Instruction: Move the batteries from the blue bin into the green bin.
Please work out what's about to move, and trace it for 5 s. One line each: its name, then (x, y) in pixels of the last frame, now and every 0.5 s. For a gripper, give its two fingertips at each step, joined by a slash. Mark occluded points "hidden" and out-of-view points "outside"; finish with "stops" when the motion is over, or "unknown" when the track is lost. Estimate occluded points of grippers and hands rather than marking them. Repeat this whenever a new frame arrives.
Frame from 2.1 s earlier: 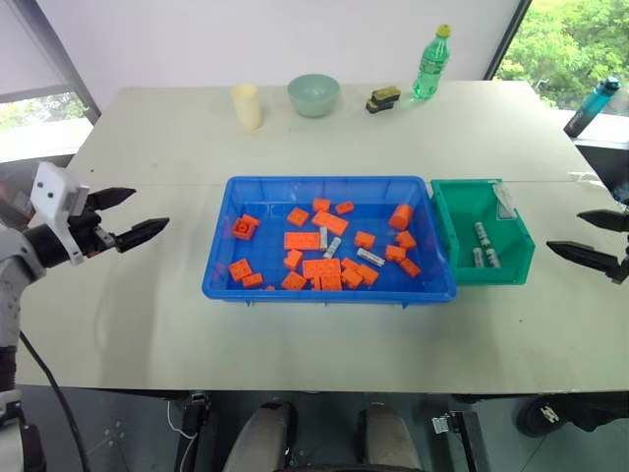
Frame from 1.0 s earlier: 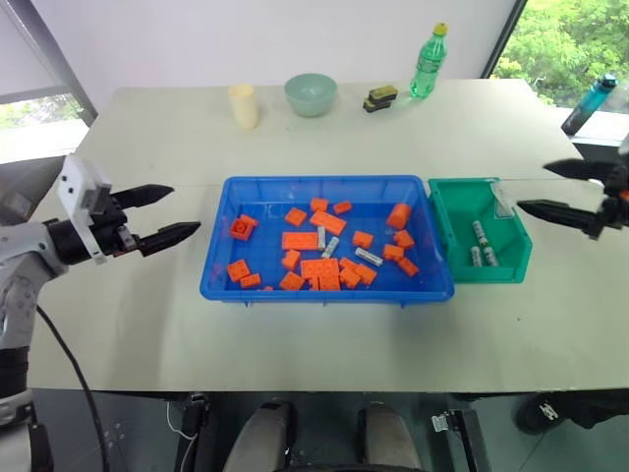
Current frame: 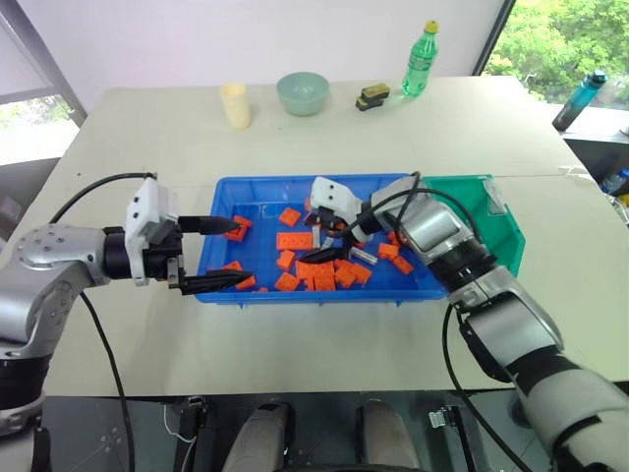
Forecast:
grey battery: (316, 237) (311, 237) (311, 237) (318, 219) (361, 194) (490, 197) (472, 228) stops
grey battery: (325, 247) (320, 247) (320, 247) (325, 239) (326, 239) (326, 239) (326, 239) (327, 239) (327, 239) (337, 237) (388, 230)
left gripper: (241, 225)/(254, 273) (241, 227)/(255, 274) (241, 224)/(255, 270) (242, 222)/(257, 269) (245, 218)/(260, 265) (247, 210)/(265, 255) (247, 203)/(265, 247) (248, 203)/(266, 248) (249, 203)/(268, 248) (252, 203)/(271, 248) (259, 202)/(277, 247)
right gripper: (304, 221)/(298, 260) (313, 220)/(309, 256) (309, 222)/(305, 259) (319, 207)/(312, 234) (365, 181)/(353, 207) (499, 177)/(473, 200) (476, 172)/(445, 205) (419, 193)/(394, 223) (362, 213)/(342, 240) (340, 221)/(322, 244) (400, 204)/(373, 227)

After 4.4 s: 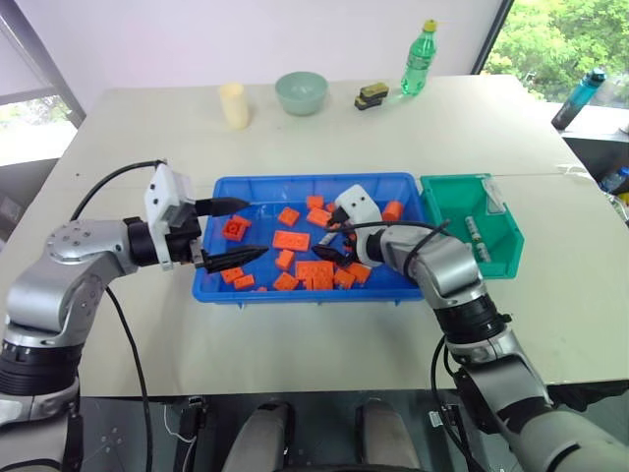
grey battery: (327, 239) (378, 231) (429, 223) (450, 235) (451, 245) hidden hidden hidden hidden hidden hidden
left gripper: (251, 204)/(269, 249) (258, 202)/(275, 247) (265, 201)/(282, 246) (267, 202)/(283, 246) (265, 206)/(282, 250) (262, 209)/(279, 254) (263, 208)/(280, 253) (264, 209)/(281, 253) (262, 213)/(280, 258) (258, 215)/(276, 260) (257, 214)/(275, 259)
right gripper: (328, 224)/(312, 248) (388, 207)/(363, 230) (448, 190)/(414, 213) (442, 182)/(419, 217) (395, 205)/(385, 245) (369, 222)/(359, 259) (368, 225)/(360, 262) (365, 218)/(371, 262) (347, 229)/(372, 266) (330, 241)/(364, 270) (332, 249)/(360, 267)

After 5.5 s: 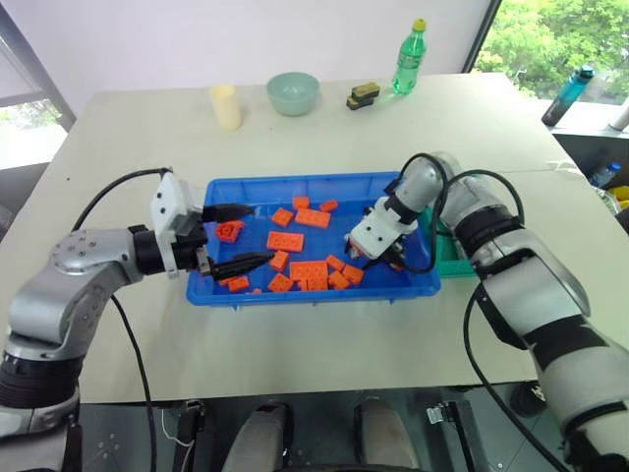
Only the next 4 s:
grey battery: (352, 247) (354, 246) (359, 245) (358, 245) (352, 244) (347, 244) (383, 238) (444, 233) (464, 230)
left gripper: (257, 209)/(275, 255) (259, 209)/(277, 255) (266, 208)/(282, 254) (268, 209)/(283, 255) (267, 210)/(282, 255) (266, 210)/(281, 255) (250, 203)/(268, 247) (225, 193)/(245, 233) (193, 182)/(215, 219)
right gripper: (345, 239)/(362, 269) (319, 202)/(327, 226) (378, 239)/(356, 258) (371, 240)/(353, 250) (365, 241)/(349, 250) (359, 242)/(345, 251) (394, 236)/(376, 250) (452, 230)/(429, 250) (493, 223)/(472, 252)

